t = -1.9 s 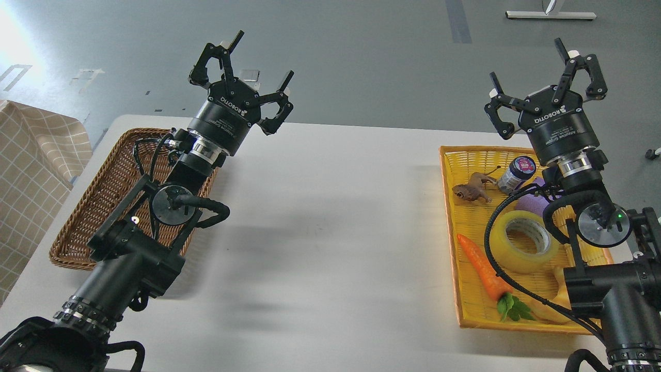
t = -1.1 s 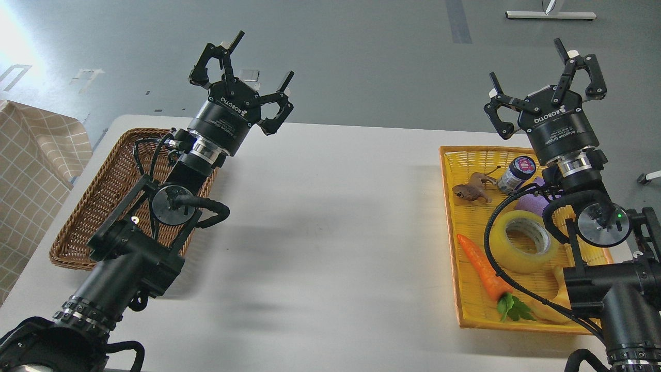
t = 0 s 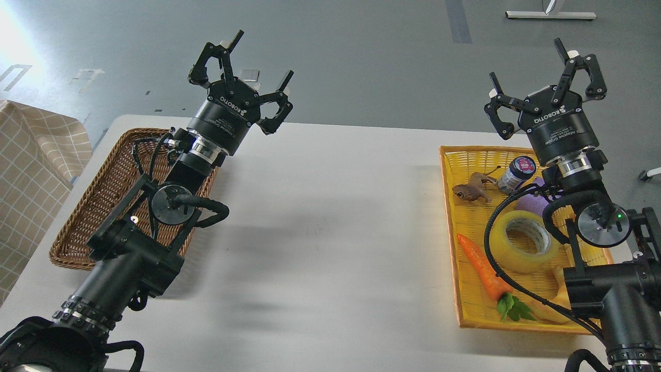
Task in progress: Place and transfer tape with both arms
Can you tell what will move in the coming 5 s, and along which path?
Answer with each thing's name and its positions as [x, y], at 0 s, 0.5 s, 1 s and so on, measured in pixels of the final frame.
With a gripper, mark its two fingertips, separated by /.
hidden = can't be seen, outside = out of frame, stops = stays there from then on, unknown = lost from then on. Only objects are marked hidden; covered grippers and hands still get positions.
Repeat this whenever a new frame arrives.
robot's right gripper: [558, 40]/[498, 71] [558, 39]/[498, 70] [558, 39]/[498, 70] [558, 40]/[498, 71] [556, 41]/[496, 72] [530, 49]/[476, 83] [502, 66]/[471, 112] [473, 98]/[479, 134] [502, 148]/[527, 172] [522, 175]/[559, 190] [534, 205]/[577, 208]

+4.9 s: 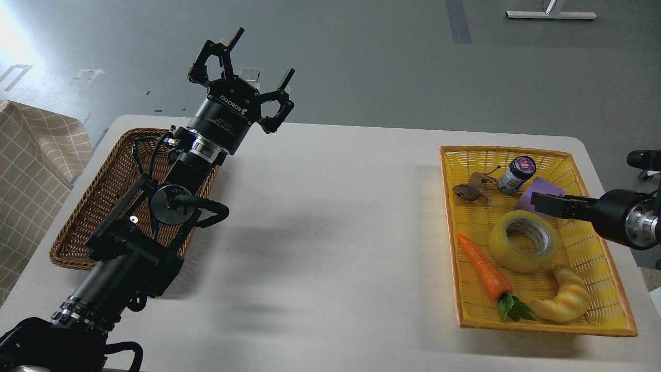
yellow tape roll: [524, 241] [524, 241] [524, 241] [523, 242] [526, 237] [533, 179] [428, 171] [357, 192] [341, 210] [339, 219] [340, 221]
robot's right gripper: [533, 202]/[576, 206] [539, 224]/[581, 227] [542, 235]/[572, 238] [539, 241]/[545, 242] [545, 236]/[545, 236] [557, 171]/[557, 171] [442, 150]/[442, 150] [374, 182]/[374, 182] [356, 205]/[356, 205] [357, 213]/[357, 213] [344, 218]/[372, 209]

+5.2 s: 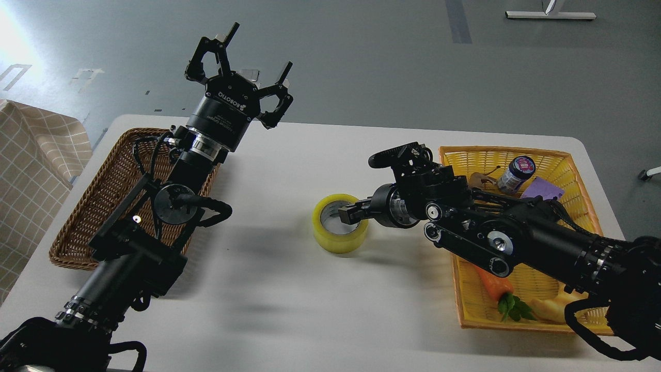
robot's left gripper: [236, 27]/[284, 61] [237, 28]/[286, 62] [238, 30]/[286, 65] [238, 34]/[285, 69] [241, 36]/[287, 70] [238, 35]/[284, 70] [231, 35]/[277, 71] [283, 54]/[296, 99] [349, 145]/[318, 145] [350, 175]/[319, 149] [351, 204]/[322, 178]
robot's right gripper: [339, 215]/[372, 204] [366, 163]/[404, 156] [415, 110]/[447, 123] [513, 25]/[486, 76] outside/[512, 42] [597, 40]/[527, 66] [601, 61]/[532, 84] [599, 76]/[532, 98] [600, 79]/[532, 100] [597, 82]/[531, 103] [594, 92]/[529, 113]

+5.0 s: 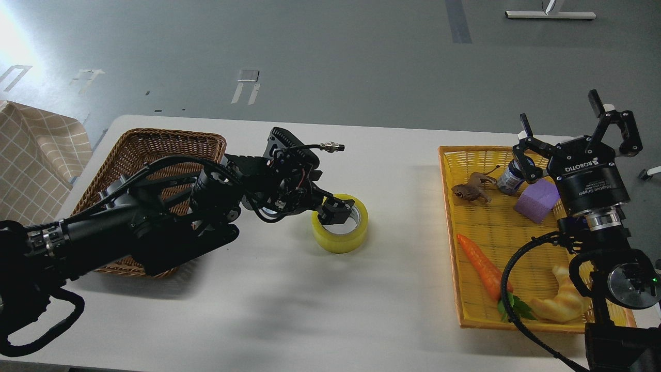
yellow tape roll: [341, 222] [341, 222] [341, 222] [330, 212] [282, 130] [202, 138] [153, 174] [135, 202] [134, 208] stops
robot's left gripper: [352, 203]/[322, 177] [344, 208]/[314, 186] [329, 207]/[323, 203] [331, 189]/[331, 189] [265, 115]/[265, 115] [181, 130]/[181, 130] [135, 166]/[135, 166] [113, 196]/[113, 196] [128, 201]/[104, 195] [147, 177]/[113, 171] [208, 56]/[188, 82]
robot's right gripper: [594, 92]/[529, 113] [592, 94]/[528, 114] [592, 95]/[528, 116] [591, 95]/[527, 116] [591, 96]/[527, 117] [590, 98]/[527, 119] [588, 103]/[525, 123] [587, 106]/[525, 126] [587, 106]/[524, 126] [587, 106]/[525, 126] [585, 92]/[522, 114]

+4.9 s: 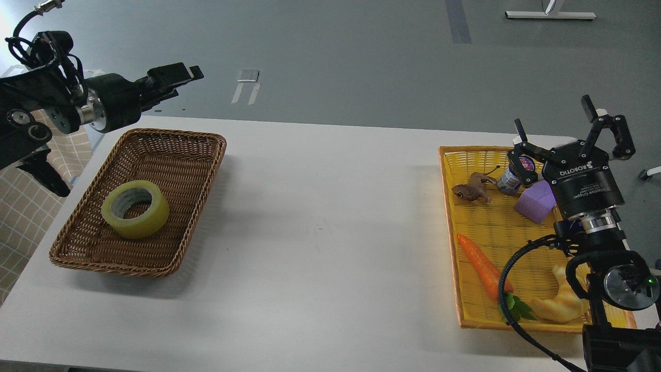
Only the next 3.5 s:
robot's left gripper: [199, 69]/[175, 89] outside/[256, 43] [255, 7]/[288, 59] [258, 17]/[297, 64] [241, 17]/[282, 60] [248, 18]/[288, 61] stops
robot's right gripper: [586, 97]/[523, 118] [566, 47]/[504, 77] [561, 29]/[499, 62] [514, 20]/[461, 60] [493, 16]/[443, 57] [485, 24]/[436, 63] stops

